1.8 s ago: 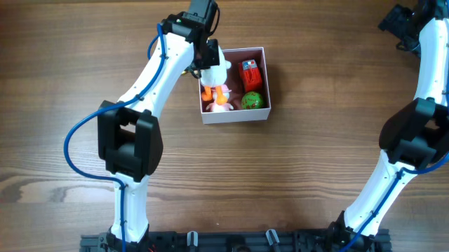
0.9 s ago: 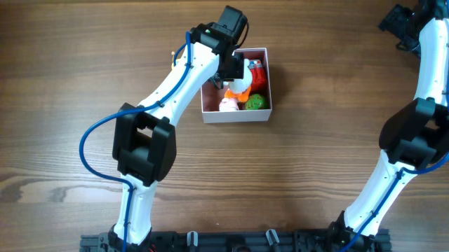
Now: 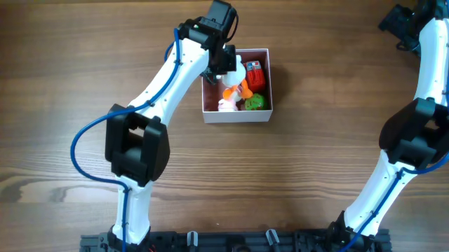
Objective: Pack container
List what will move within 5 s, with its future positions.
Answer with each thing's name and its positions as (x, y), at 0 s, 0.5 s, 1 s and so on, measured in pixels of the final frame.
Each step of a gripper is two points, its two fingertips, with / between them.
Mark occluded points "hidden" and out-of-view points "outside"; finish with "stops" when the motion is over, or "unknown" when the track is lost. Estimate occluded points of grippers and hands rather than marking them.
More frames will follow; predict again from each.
robot's left gripper: (224, 68)/(224, 68) (226, 49)/(226, 49) (215, 39)/(215, 39) (210, 44)/(210, 44) (217, 54)/(217, 54) (220, 62)/(220, 62) (220, 62)/(220, 62) (221, 64)/(221, 64) (222, 63)/(222, 63) (198, 22)/(204, 21) (144, 47)/(179, 38)

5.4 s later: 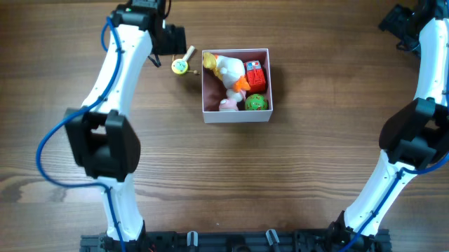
yellow wooden rattle drum: (182, 63) (182, 63) (182, 63) (182, 63) (182, 63) (182, 63) (182, 64) (182, 65) (181, 59) (180, 46) (199, 60)
robot's left gripper: (146, 49)/(180, 48) (158, 33)/(188, 39) (163, 37)/(190, 45) (169, 45)/(192, 52) (172, 47)/(193, 54) (180, 50)/(201, 58) (184, 53)/(199, 59) (184, 57)/(197, 62) (187, 58)/(190, 59) (182, 36)/(183, 36) (207, 60)/(208, 61)

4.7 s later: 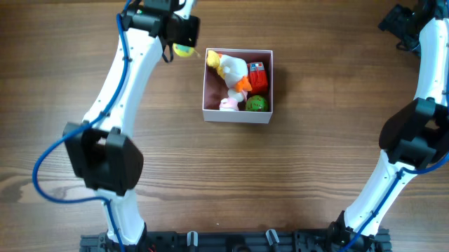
yellow wooden rattle drum: (185, 45) (212, 74) (215, 91) (211, 97) stops
robot's left gripper: (189, 32)/(190, 32) (218, 69)/(220, 69) (215, 66)/(221, 66) (205, 61)/(234, 64) (150, 77)/(189, 76) (127, 102)/(175, 101) (85, 145)/(135, 136) (101, 124)/(145, 112) (82, 130)/(117, 113) (83, 142)/(117, 128) (93, 144)/(125, 131)

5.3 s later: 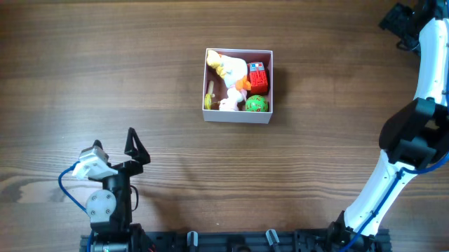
robot's right gripper: (388, 25)/(416, 45) (388, 25)/(416, 45) (388, 25)/(416, 45) (385, 22)/(414, 42) outside (377, 12)/(405, 34) (361, 89)/(386, 104) (335, 108)/(376, 108) (329, 119)/(370, 118) (326, 126)/(366, 124) (322, 129)/(361, 128)

